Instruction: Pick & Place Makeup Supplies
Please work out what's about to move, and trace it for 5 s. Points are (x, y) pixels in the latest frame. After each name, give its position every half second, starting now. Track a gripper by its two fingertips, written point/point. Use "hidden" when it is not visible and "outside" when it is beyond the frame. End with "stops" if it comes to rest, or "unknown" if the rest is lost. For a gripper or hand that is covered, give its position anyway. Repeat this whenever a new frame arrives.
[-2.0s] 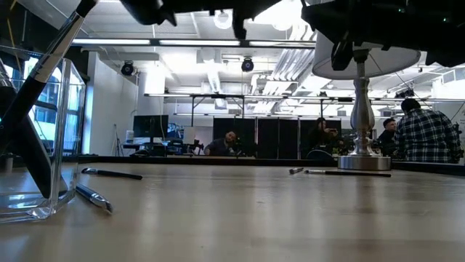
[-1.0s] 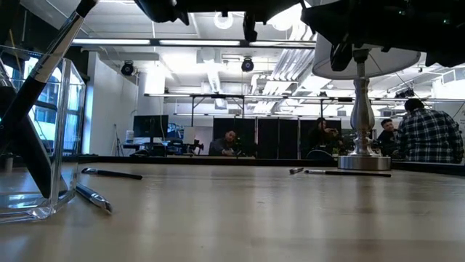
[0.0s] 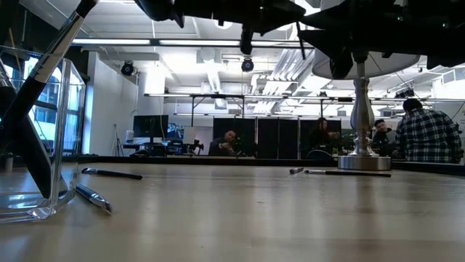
robot's left gripper: (303, 13)/(304, 12) outside outside outside outside outside outside outside (134, 10)/(134, 10) (207, 95)/(207, 95) (226, 105)/(226, 105)
robot's right gripper: (301, 18)/(298, 30) (307, 20)/(301, 36) (286, 49)/(286, 50) (248, 68)/(248, 69) (251, 68)/(251, 68) (251, 67)/(251, 67) (251, 68)/(251, 68) (243, 72)/(243, 72) (258, 102)/(258, 102) (354, 148)/(354, 148) (375, 144)/(375, 144)

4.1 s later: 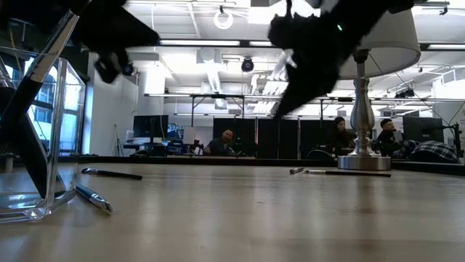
thin black and silver makeup brush: (347, 173) (347, 173) (347, 173) (347, 173) (347, 173) (336, 175) (317, 177) (308, 178) stops
robot's left gripper: (155, 34)/(155, 34) (212, 101)/(212, 101) (231, 102)/(231, 102) (241, 93)/(241, 93) (245, 109)/(245, 109) (246, 114)/(246, 114) (250, 124)/(250, 124) (255, 137)/(255, 137) (251, 151)/(251, 151) (249, 169)/(249, 169) (255, 176)/(255, 176)
robot's right gripper: (276, 119)/(276, 119) (356, 147)/(356, 147) (371, 133)/(371, 134) (342, 131)/(343, 133) (348, 172)/(348, 170) (346, 181)/(346, 181) (324, 181)/(324, 181) (317, 189)/(317, 189) (323, 192)/(323, 192) (316, 189)/(316, 189) (312, 186)/(312, 186)

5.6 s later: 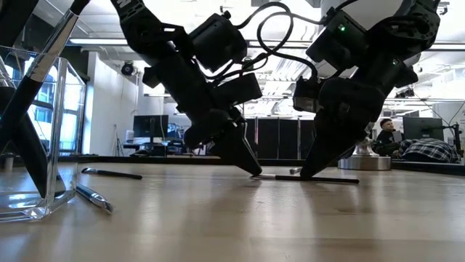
thin black and silver makeup brush: (304, 179) (307, 170) (307, 170) (306, 169) (304, 167) (316, 164) (358, 138) (347, 85) (341, 60) (321, 31) hidden
robot's left gripper: (255, 176)/(255, 176) (252, 178)/(252, 178) (253, 177)/(253, 177) (253, 176)/(253, 176) (251, 178)/(251, 178) (252, 177)/(252, 178) (273, 119)/(276, 115) (272, 87)/(279, 79) (255, 36)/(262, 21) (251, 13)/outside outside
robot's right gripper: (310, 184)/(310, 184) (309, 147)/(310, 150) (307, 126)/(305, 130) (329, 169)/(322, 164) (345, 191)/(342, 188) (339, 176)/(338, 176) (395, 156)/(395, 157) (362, 108)/(362, 108) (335, 70)/(335, 71) (322, 50)/(322, 50) outside

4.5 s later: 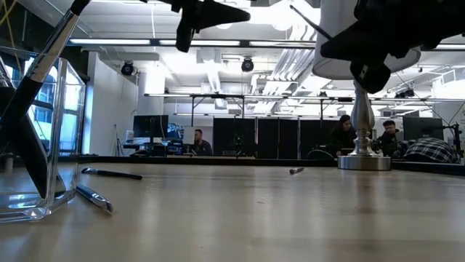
robot's left gripper: (251, 13)/outside outside outside outside outside outside outside outside outside outside outside
robot's right gripper: (322, 50)/(322, 50) outside outside outside outside outside outside outside outside outside outside

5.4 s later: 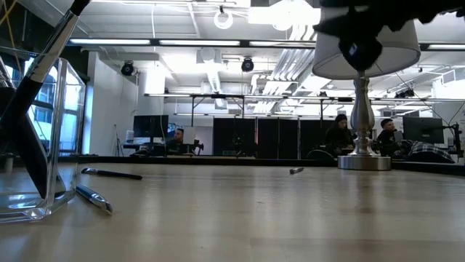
large black and silver makeup brush: (31, 84) (31, 84) (31, 84) (31, 84) (31, 84) (31, 84) (29, 83) (27, 83) (25, 82) stops
robot's right gripper: (322, 3)/(316, 24) (320, 85)/(320, 86) (311, 104)/(311, 104) (344, 89)/(344, 89) (332, 81)/(332, 82) (318, 74)/(318, 75) (313, 75)/(313, 75) (314, 75)/(314, 75) (308, 77)/(308, 77) (282, 80)/(283, 81) (290, 120)/(290, 120)

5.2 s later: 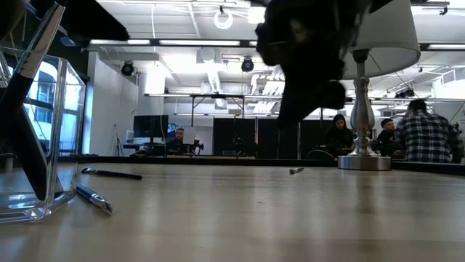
small black eyeshadow brush: (296, 170) (296, 170) (296, 170) (296, 170) (296, 170) (296, 170) (290, 170) (279, 171) (269, 171) (260, 166) (252, 162)
robot's left gripper: (128, 34)/(124, 27) (151, 65)/(151, 64) (152, 69)/(152, 69) (146, 79)/(146, 79) (141, 83)/(141, 83) (146, 93)/(146, 93) (146, 97)/(146, 97) (148, 95)/(148, 95) (160, 106)/(160, 106) (182, 92)/(182, 92) (198, 105)/(195, 108)
robot's right gripper: (282, 129)/(282, 129) (276, 141)/(276, 141) (284, 146)/(285, 146) (289, 148)/(290, 148) (286, 148)/(294, 149) (283, 164)/(298, 167) (300, 184)/(313, 185) (308, 187)/(309, 187) (297, 170)/(297, 170) (283, 153)/(283, 153) (268, 134)/(268, 134)

